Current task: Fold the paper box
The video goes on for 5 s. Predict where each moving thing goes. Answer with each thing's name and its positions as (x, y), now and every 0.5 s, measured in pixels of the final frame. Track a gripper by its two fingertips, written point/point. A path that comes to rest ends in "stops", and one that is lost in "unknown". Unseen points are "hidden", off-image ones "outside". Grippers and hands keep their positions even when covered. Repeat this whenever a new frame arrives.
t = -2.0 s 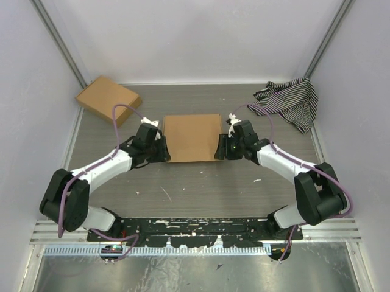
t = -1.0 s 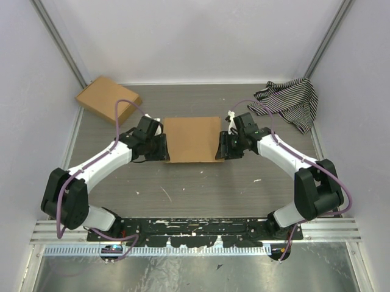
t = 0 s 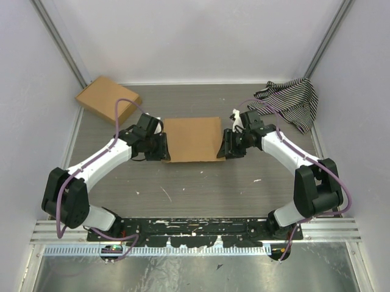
robot's left gripper: (162, 159)/(170, 158) (162, 160)/(170, 159) (165, 161)/(172, 160) (167, 163)/(173, 162) (162, 158)/(169, 157) (176, 132)/(183, 131) (183, 134)/(189, 133) (167, 134)/(183, 133) (154, 157)/(172, 156) (161, 158)/(177, 158) (165, 160)/(177, 159)
robot's right gripper: (217, 157)/(224, 158) (217, 157)/(224, 159) (219, 162)/(226, 163) (221, 160)/(227, 161) (222, 155)/(229, 155) (197, 162)/(197, 162) (187, 158)/(187, 158) (191, 148)/(207, 146) (223, 153)/(243, 154) (218, 160)/(235, 160) (218, 162)/(230, 161)

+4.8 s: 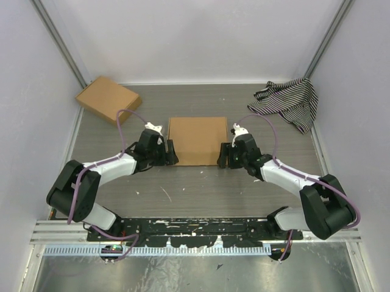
robot's left gripper: (164, 161)/(177, 160) (167, 159)/(178, 158) (167, 155)/(175, 154) (166, 157)/(175, 157) (164, 159)/(173, 159) (162, 162)/(171, 161) (161, 162)/(169, 161) (162, 162)/(166, 162) stops
robot's right gripper: (218, 162)/(231, 161) (219, 163)/(227, 162) (221, 158)/(227, 157) (221, 160)/(227, 160) (220, 162)/(225, 162) (219, 162)/(224, 161) (219, 162)/(224, 161) (219, 162)/(224, 162) (218, 161)/(223, 161) (217, 161)/(223, 161) (218, 158)/(225, 158)

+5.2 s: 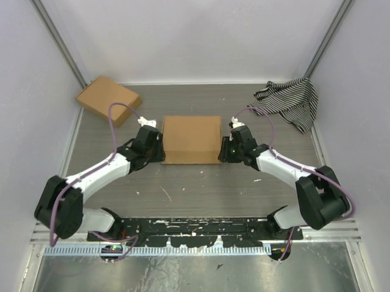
robot's left gripper: (157, 155)/(164, 155) (177, 129)/(185, 129) (182, 135)/(191, 134) (158, 156)/(173, 156) (157, 156)/(172, 156) (160, 158)/(173, 159) (161, 158)/(171, 159) (161, 159)/(171, 160) (164, 161)/(173, 161) (158, 154)/(171, 153) (178, 132)/(190, 132)
robot's right gripper: (219, 158)/(225, 158) (213, 161)/(213, 161) (211, 160)/(214, 160) (215, 156)/(228, 157) (213, 160)/(225, 160) (212, 161)/(222, 161) (215, 162)/(221, 162) (216, 161)/(222, 161) (217, 162)/(223, 162) (216, 157)/(224, 157) (191, 168)/(191, 168)

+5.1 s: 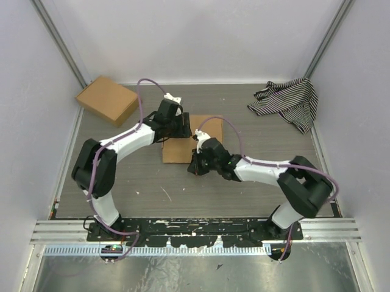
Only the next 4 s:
robot's left gripper: (179, 134)/(191, 134) (184, 136)/(193, 136) (188, 137)/(195, 137) (189, 138)/(196, 138) (185, 137)/(196, 139) (157, 129)/(174, 129) (159, 147)/(174, 146) (156, 139)/(174, 139) (148, 146)/(167, 145)
robot's right gripper: (189, 169)/(189, 169) (185, 158)/(185, 158) (192, 148)/(192, 148) (189, 151)/(189, 151) (196, 152)/(196, 152) (234, 123)/(244, 126) (220, 137)/(227, 139) (228, 131)/(245, 134) (237, 134)/(256, 138)

